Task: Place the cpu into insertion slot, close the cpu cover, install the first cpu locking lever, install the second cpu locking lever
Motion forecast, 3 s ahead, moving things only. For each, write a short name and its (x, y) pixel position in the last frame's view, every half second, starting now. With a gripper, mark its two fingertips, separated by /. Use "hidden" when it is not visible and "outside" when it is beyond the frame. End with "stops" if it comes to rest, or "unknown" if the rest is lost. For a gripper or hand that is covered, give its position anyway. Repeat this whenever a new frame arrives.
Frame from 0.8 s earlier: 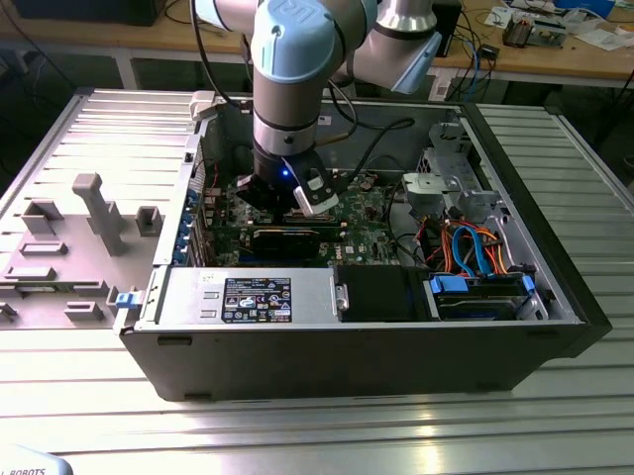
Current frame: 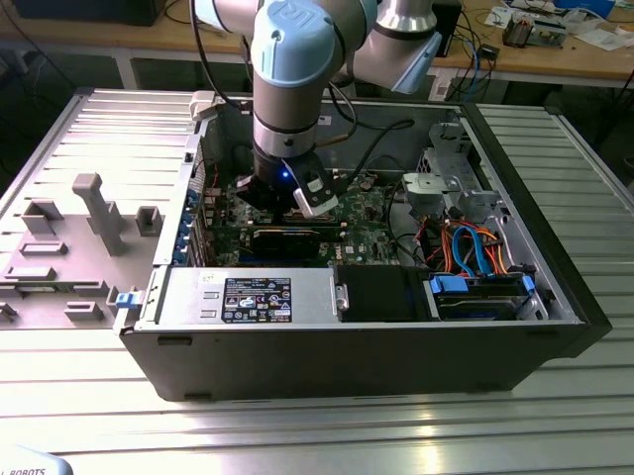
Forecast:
gripper: (278, 219)/(278, 219) (278, 219)/(277, 219) (277, 218)/(276, 218) (276, 216)/(276, 216) (276, 213)/(276, 213) (276, 206)/(275, 206) (276, 205)/(275, 205)

